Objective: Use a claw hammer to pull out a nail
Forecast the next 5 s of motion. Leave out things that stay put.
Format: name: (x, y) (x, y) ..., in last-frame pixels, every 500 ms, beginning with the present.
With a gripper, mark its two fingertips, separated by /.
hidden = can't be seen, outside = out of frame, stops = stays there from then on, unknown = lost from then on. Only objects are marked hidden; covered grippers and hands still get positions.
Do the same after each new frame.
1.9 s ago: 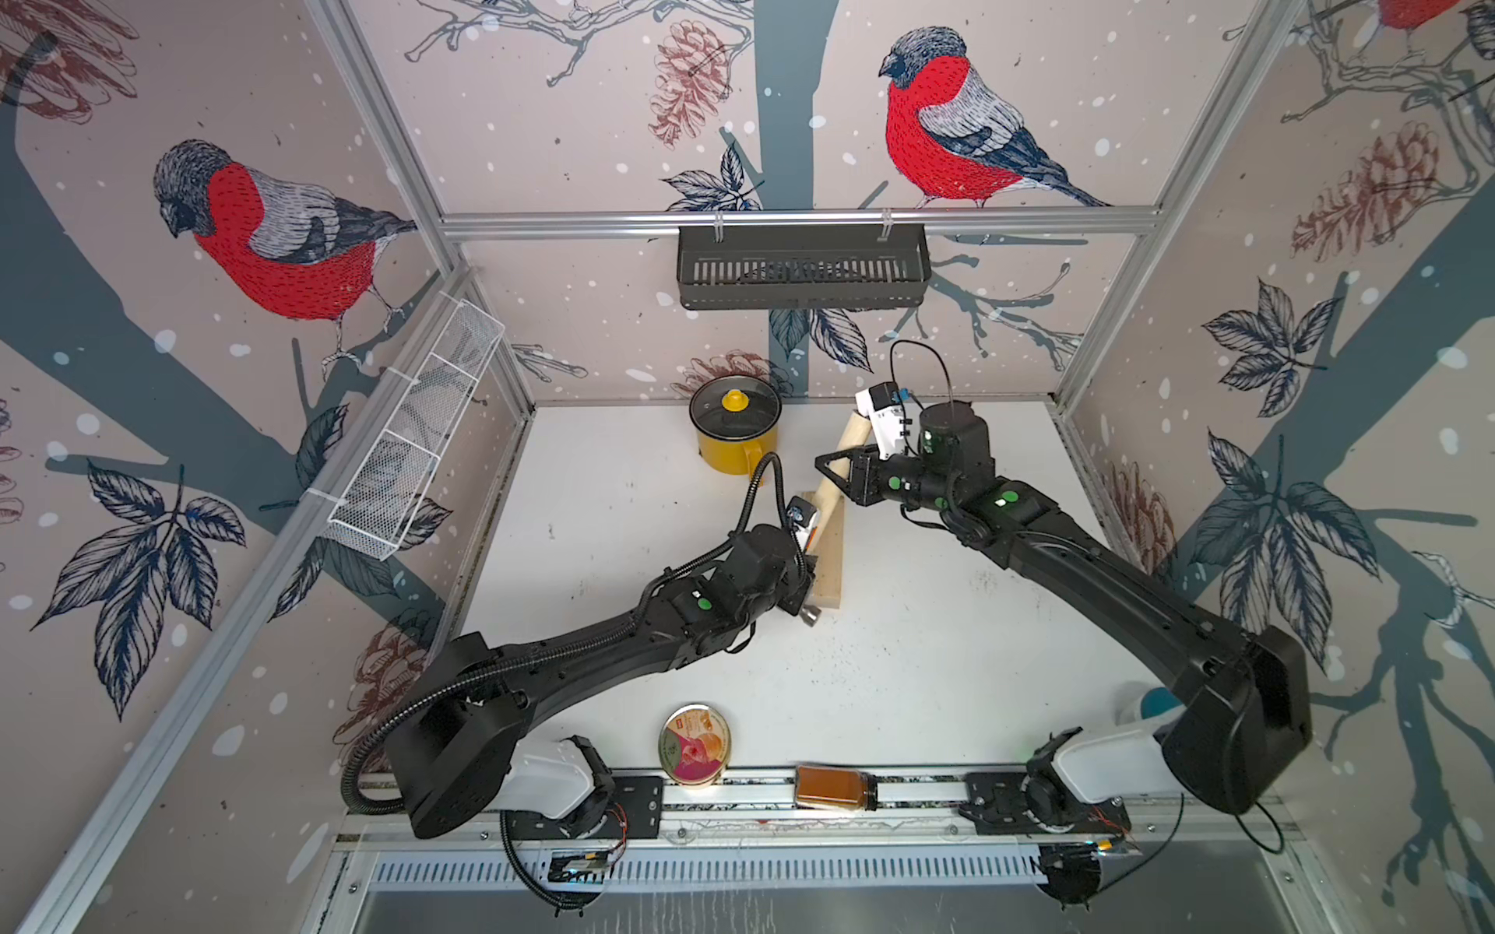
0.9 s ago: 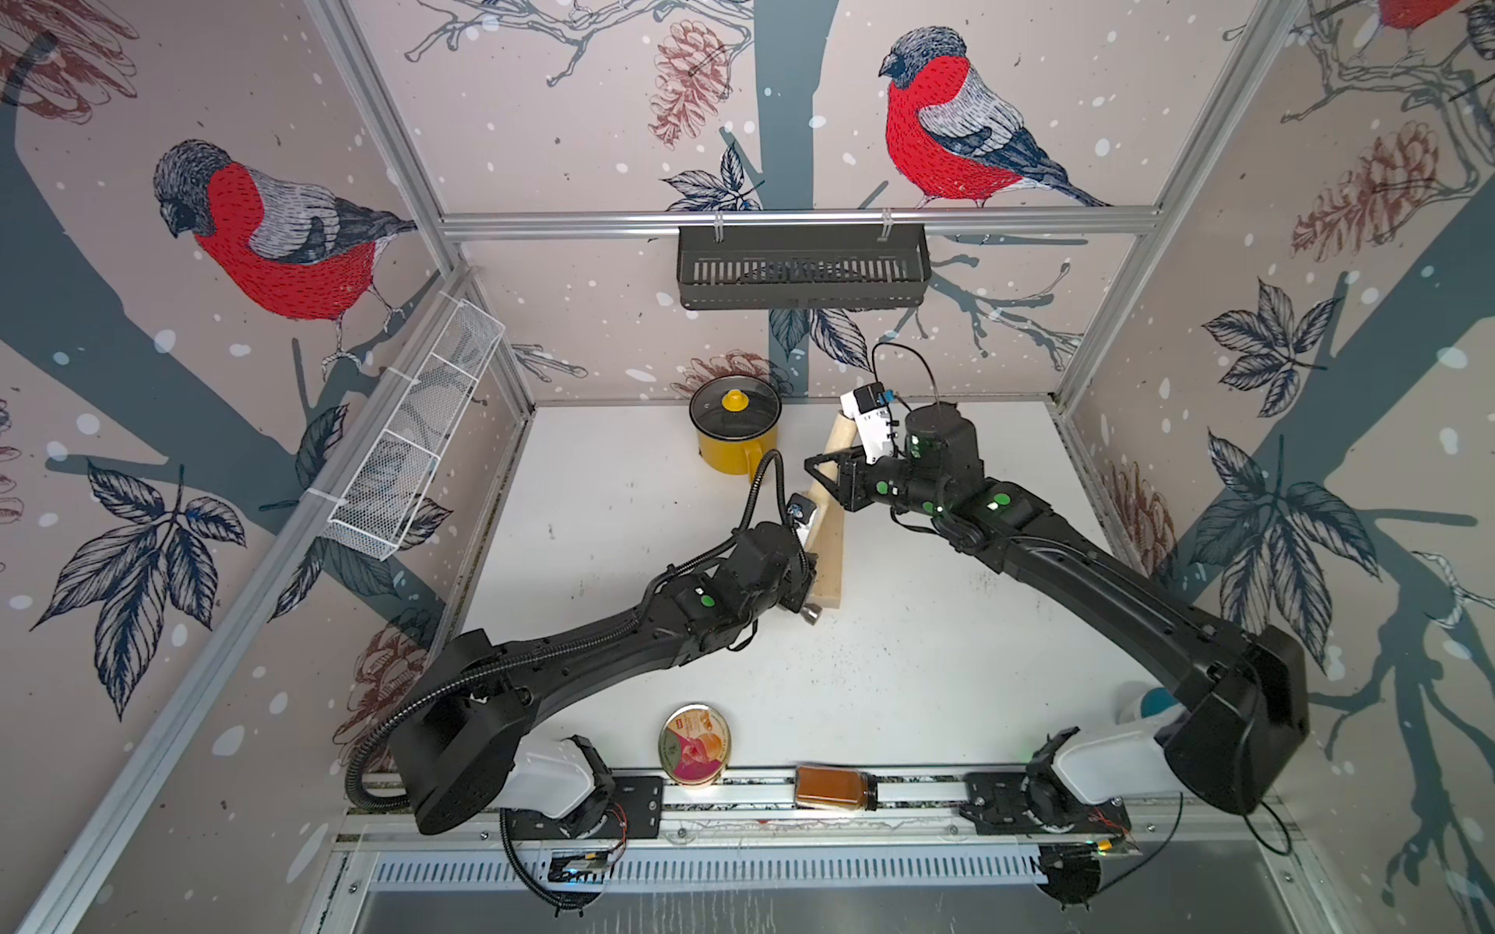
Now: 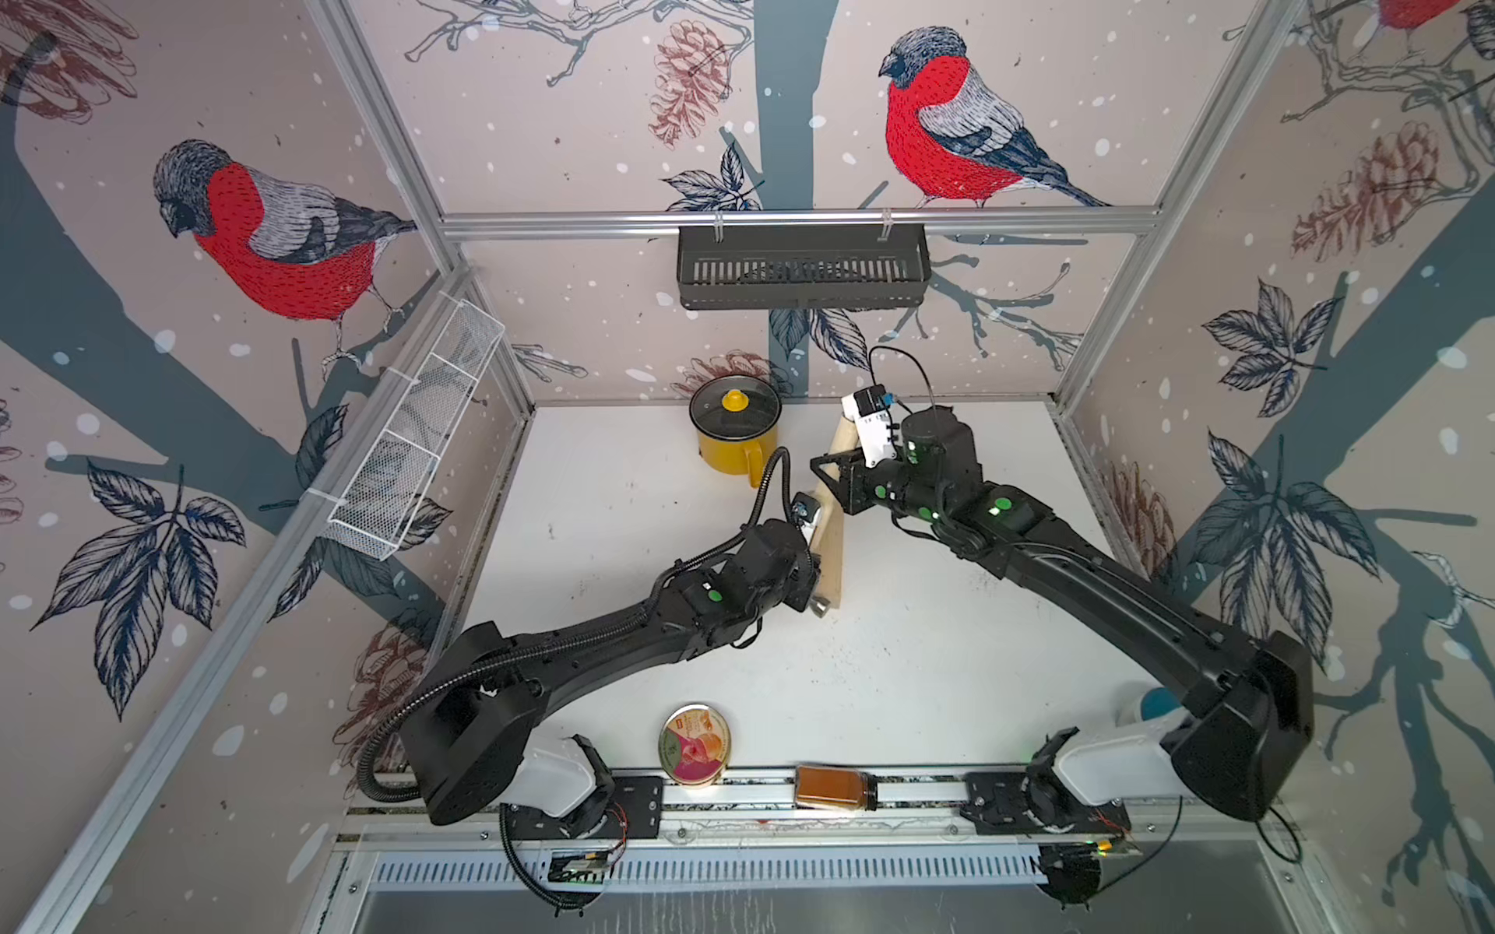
claw hammer with wooden handle: (820, 518) (820, 518) (820, 518) (820, 518) (817, 517) (797, 514) (755, 514) (721, 524) (706, 541) (707, 556) (708, 567)
robot's left gripper: (797, 547)/(817, 558) (795, 547)/(818, 559) (794, 549)/(814, 560) (796, 550)/(813, 560) (795, 549)/(813, 559) (787, 548)/(804, 557) (735, 549)/(753, 554) (703, 570)/(721, 573) (694, 583)/(712, 585) (696, 590)/(713, 592) (693, 601)/(711, 602)
robot's right gripper: (810, 465)/(821, 461) (810, 465)/(821, 461) (813, 464)/(823, 460) (813, 465)/(823, 461) (812, 464)/(823, 460) (801, 453)/(821, 446) (835, 434)/(854, 429) (849, 442)/(868, 437) (850, 446)/(869, 441) stops

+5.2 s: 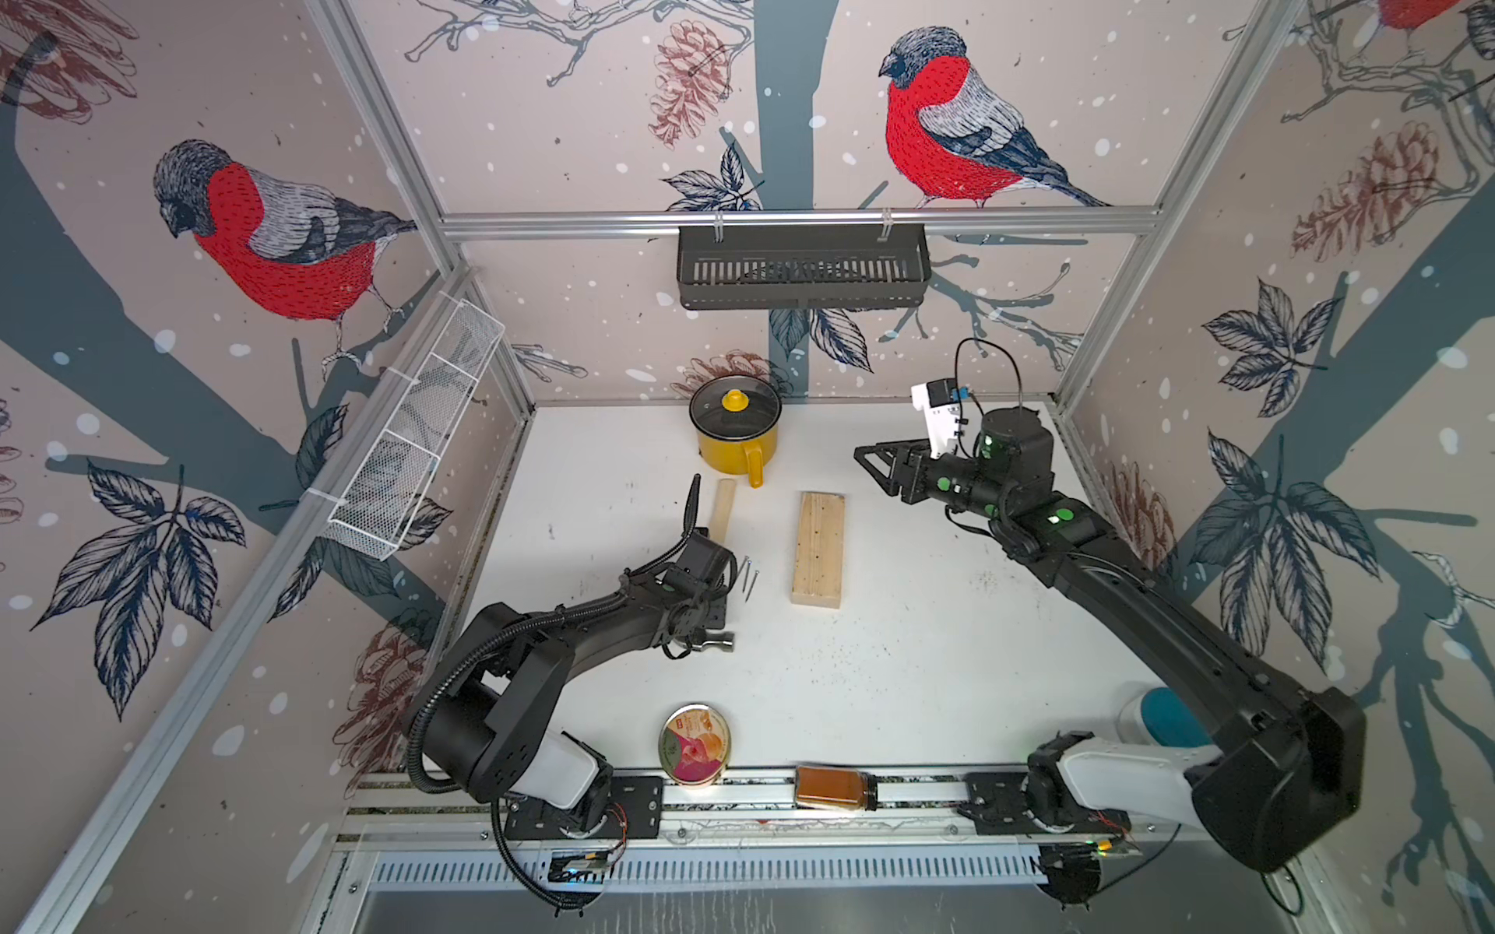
robot's left gripper: (694, 601)/(711, 602) (693, 602)/(711, 603) (693, 601)/(711, 602) (695, 604)/(712, 605) (689, 604)/(718, 604) (685, 556)/(729, 555) (684, 507)/(741, 502) (627, 527)/(685, 515) (590, 533)/(650, 523) (564, 536)/(621, 522) (572, 530)/(628, 519)
robot's right gripper: (856, 453)/(875, 449) (857, 453)/(875, 449) (861, 450)/(881, 446) (861, 451)/(881, 447) (863, 451)/(882, 447) (878, 452)/(902, 449) (934, 454)/(976, 467) (986, 479)/(1037, 505) (998, 491)/(1055, 513) (1007, 502)/(1070, 522) (1008, 513)/(1072, 533)

